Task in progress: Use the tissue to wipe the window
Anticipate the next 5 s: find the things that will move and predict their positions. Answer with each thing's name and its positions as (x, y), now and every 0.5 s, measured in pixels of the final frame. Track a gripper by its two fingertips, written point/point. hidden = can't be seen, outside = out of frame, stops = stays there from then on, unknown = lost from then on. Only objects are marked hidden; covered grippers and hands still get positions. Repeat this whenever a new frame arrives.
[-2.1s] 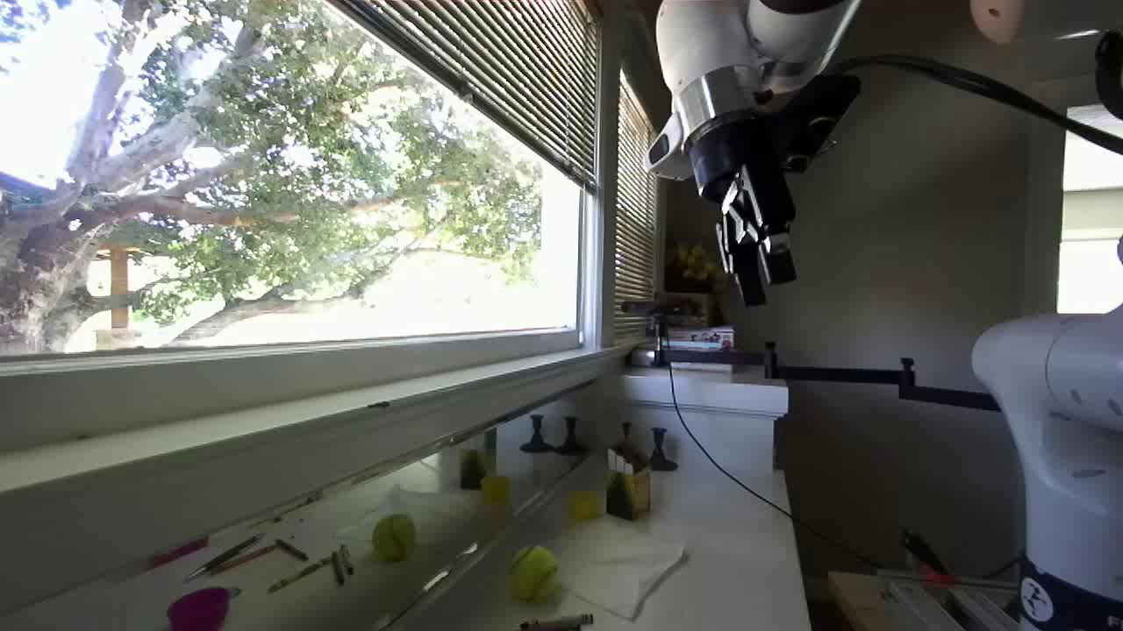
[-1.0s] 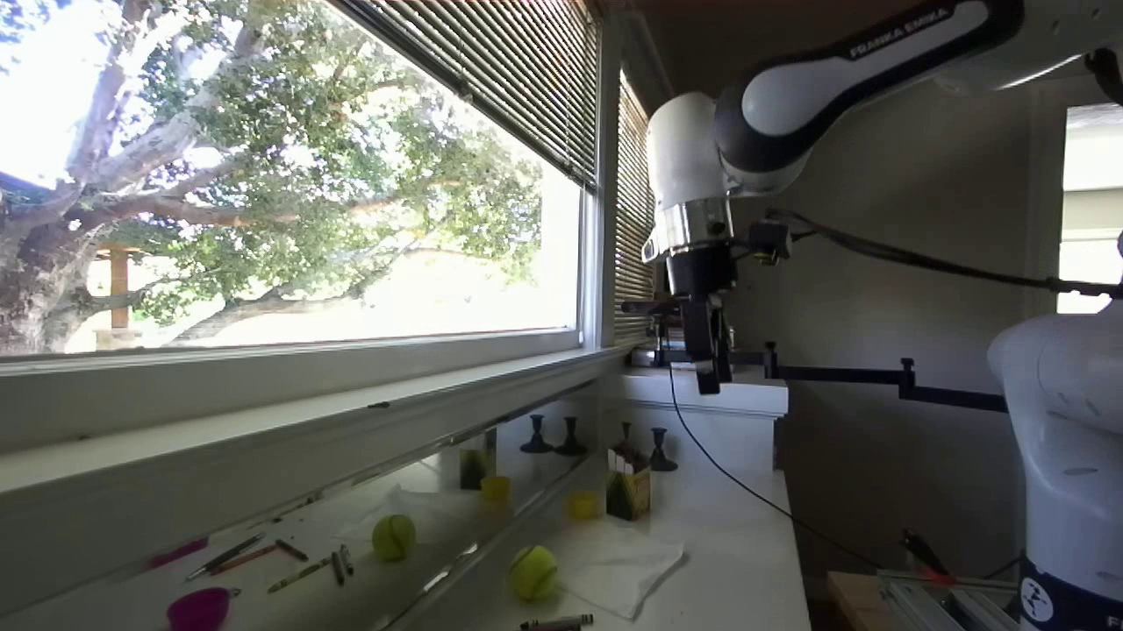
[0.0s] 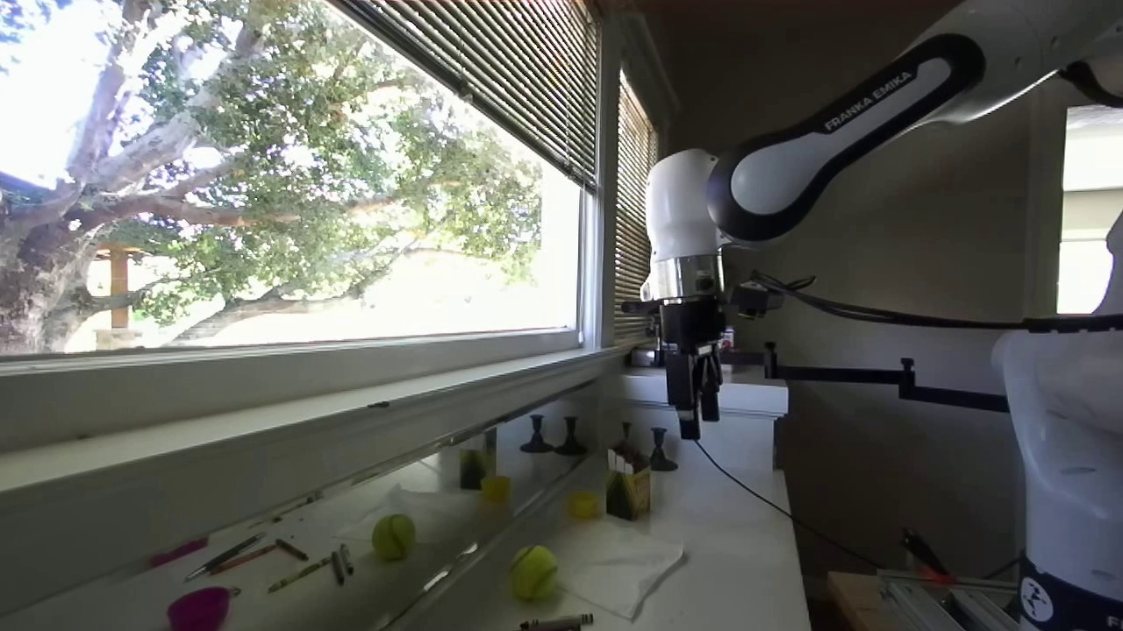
white tissue: (616, 570) (616, 570) (616, 570) (616, 570) (616, 570) (615, 570) (615, 570) (614, 570) (609, 570) (605, 570) (592, 560)
gripper: (709, 420)/(690, 437) (683, 458)/(661, 478) (666, 489)/(640, 507) (664, 494)/(638, 513) (649, 502)/(622, 520) (637, 527)/(608, 545) (623, 534)/(595, 549) (616, 545)/(593, 557) (607, 546)/(586, 557) (603, 551)/(590, 560) (593, 556)/(593, 556)

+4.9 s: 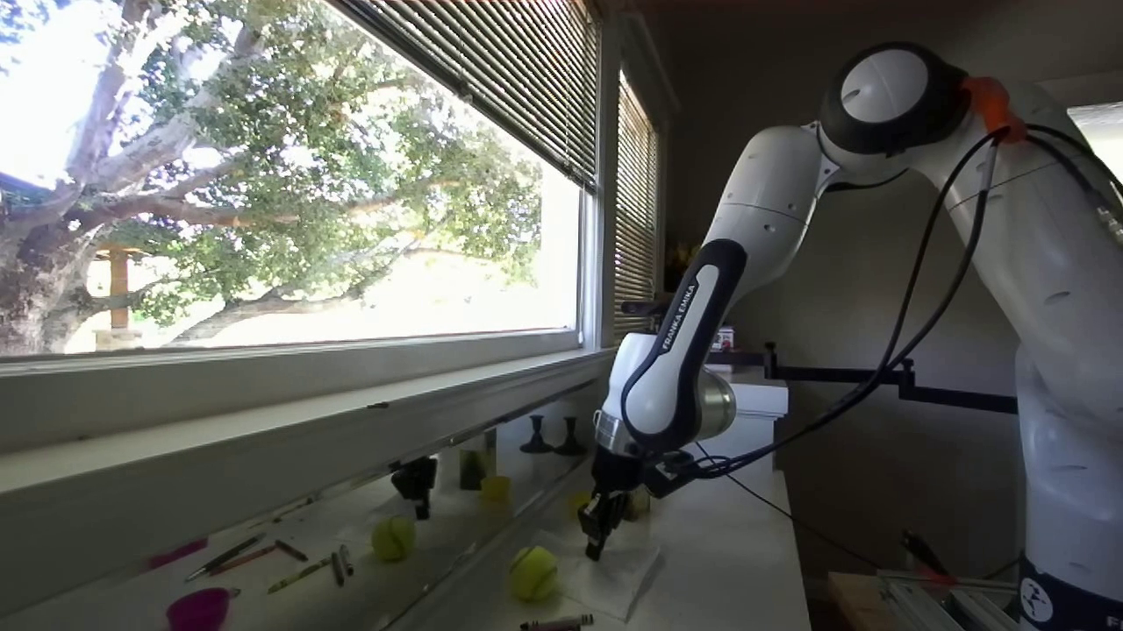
white tissue: (602, 570) (565, 533) (529, 481) (483, 436) (477, 382) (492, 320) (488, 293) (475, 282) (461, 272) (462, 261) (463, 251)
gripper: (594, 556)/(593, 556) (574, 524)/(574, 524) (526, 445)/(525, 445) (486, 394)/(486, 394) (496, 348)/(495, 348) (509, 279)/(508, 279) (511, 263)/(511, 263) (484, 257)/(483, 257) (465, 245)/(465, 245) (459, 242)/(459, 243) (454, 226)/(454, 226)

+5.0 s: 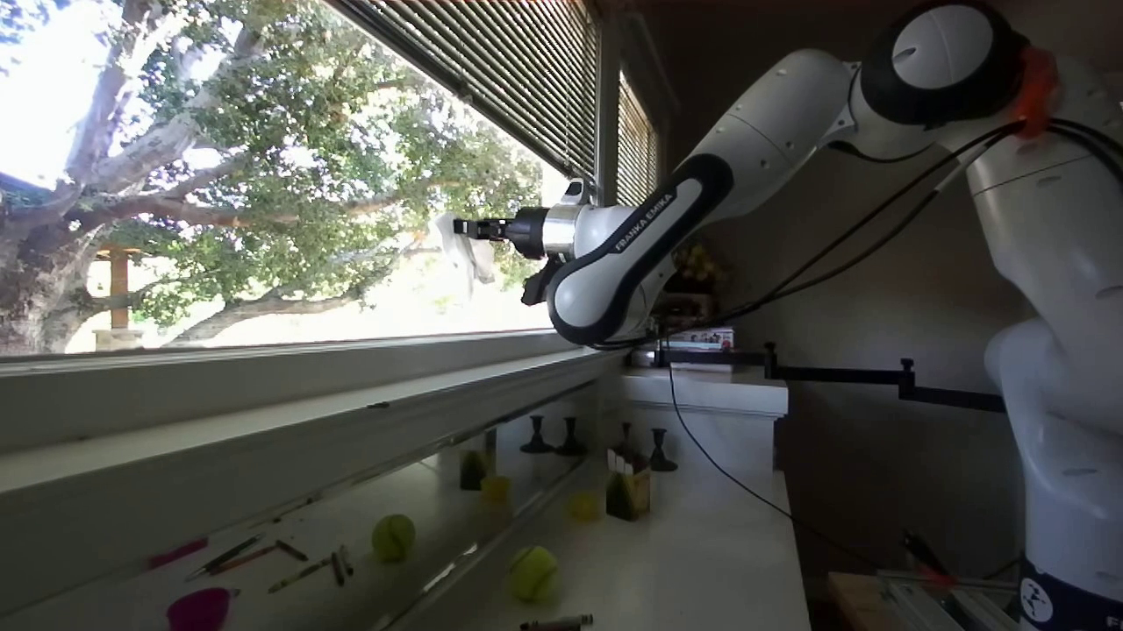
white tissue: (463, 251) (447, 219) (442, 216) (443, 223) (449, 260) (456, 297) (473, 277) (489, 253) (480, 236) (471, 218) (463, 222)
gripper: (454, 226)/(454, 226) (442, 194)/(442, 194) (438, 192)/(437, 192) (436, 201)/(436, 201) (436, 244)/(435, 244) (443, 273)/(443, 273) (470, 266)/(469, 266) (482, 232)/(482, 232) (471, 200)/(471, 200) (465, 196)/(464, 196) (458, 201)/(457, 201)

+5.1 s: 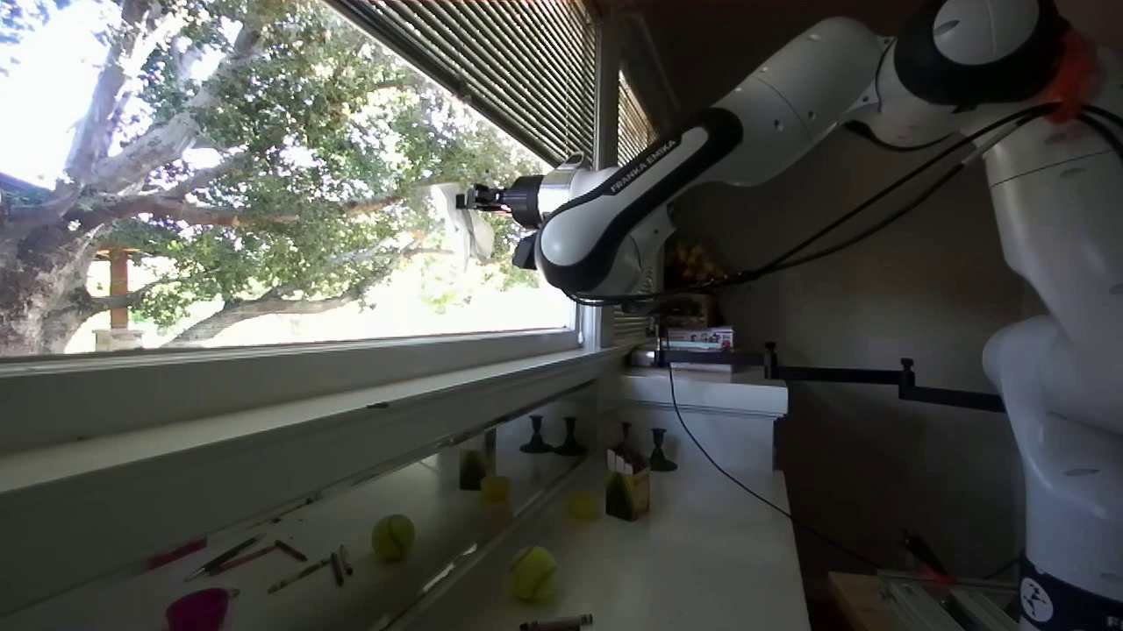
white tissue: (461, 223) (452, 251) (434, 293) (421, 304) (419, 305) (451, 347) (524, 399) (567, 445) (595, 480) (605, 514) (608, 547)
gripper: (457, 202)/(456, 202) (444, 225)/(443, 225) (430, 263)/(429, 263) (419, 278)/(419, 278) (428, 265)/(428, 265) (455, 303)/(455, 302) (520, 358)/(520, 358) (564, 402)/(564, 402) (592, 440)/(591, 440) (610, 479)/(610, 479) (616, 503)/(615, 503)

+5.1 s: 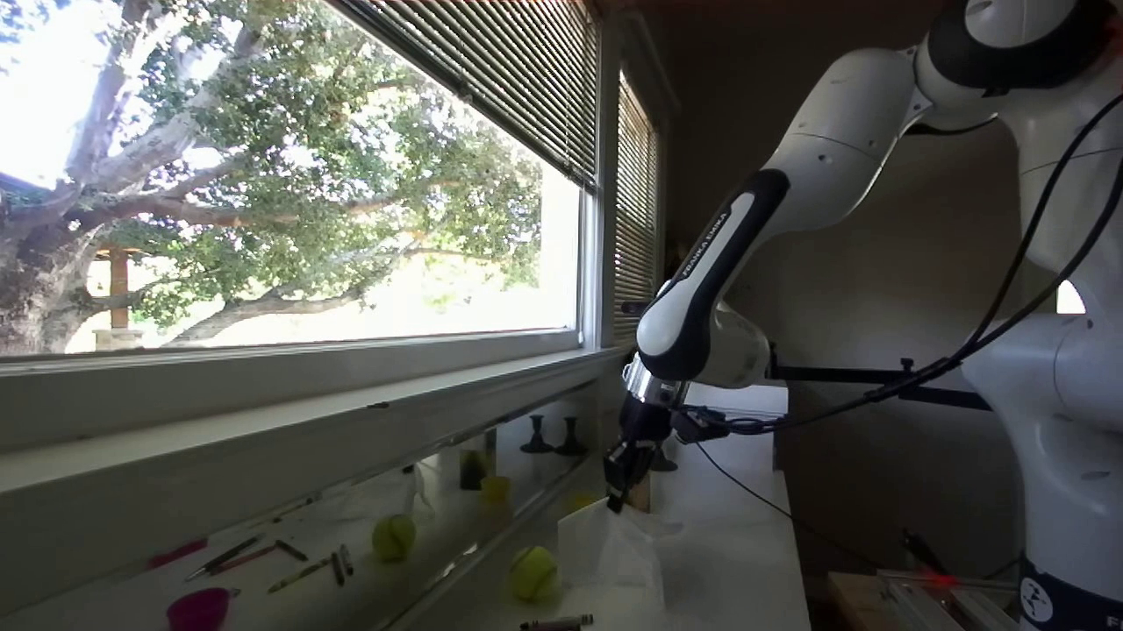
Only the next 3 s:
white tissue: (609, 556) (607, 567) (598, 567) (592, 566) stops
gripper: (615, 508)/(615, 508) (601, 530)/(601, 531) (588, 527)/(578, 534) (580, 498)/(560, 514) (587, 471)/(565, 488) (591, 429)/(562, 438) (595, 423)/(566, 431)

